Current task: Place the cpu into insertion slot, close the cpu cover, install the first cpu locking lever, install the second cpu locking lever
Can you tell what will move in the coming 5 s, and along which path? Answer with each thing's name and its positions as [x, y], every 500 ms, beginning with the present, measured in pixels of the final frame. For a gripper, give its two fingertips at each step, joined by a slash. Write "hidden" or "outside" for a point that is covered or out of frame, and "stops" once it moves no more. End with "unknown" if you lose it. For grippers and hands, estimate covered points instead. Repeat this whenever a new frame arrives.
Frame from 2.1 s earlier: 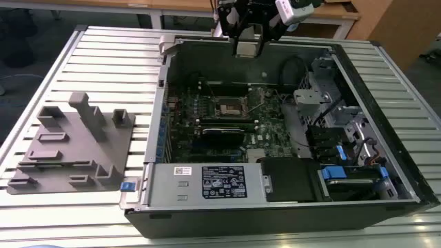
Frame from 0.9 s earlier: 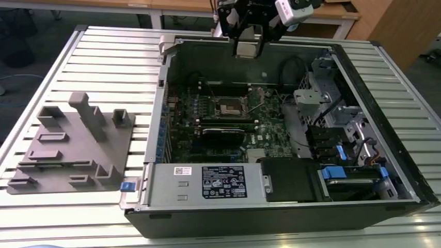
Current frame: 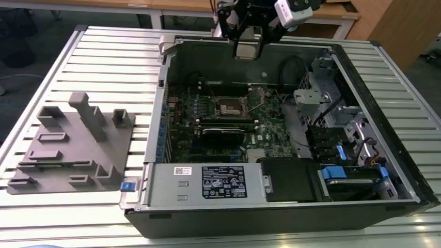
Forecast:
silver CPU chip: [246, 51] [245, 53] [245, 54] [245, 55] [244, 55] [244, 56] [244, 57] stops

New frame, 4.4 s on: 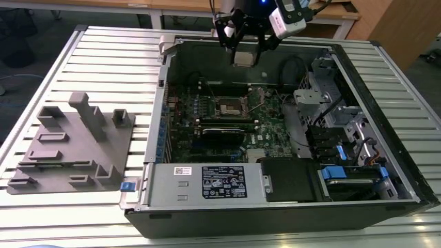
silver CPU chip: [243, 59] [243, 60] [243, 60] [243, 60] [242, 61] [242, 61] [242, 62] [242, 62] [242, 63] [241, 65] [240, 68]

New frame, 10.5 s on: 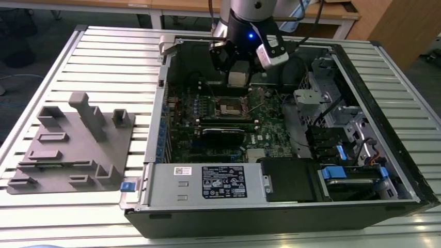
silver CPU chip: [237, 79] [237, 80] [237, 81] [237, 82] [236, 83] [236, 85] [235, 86] [235, 88] [234, 90] [233, 92] [233, 95]
gripper: [246, 85]/[228, 85] [245, 87]/[227, 86] [245, 87]/[227, 87] [245, 87]/[227, 87] [245, 88]/[227, 88] [244, 90]/[227, 89] [244, 91]/[226, 91] [243, 93]/[226, 93] [243, 95]/[225, 95] [242, 98]/[225, 97] [241, 99]/[224, 99]

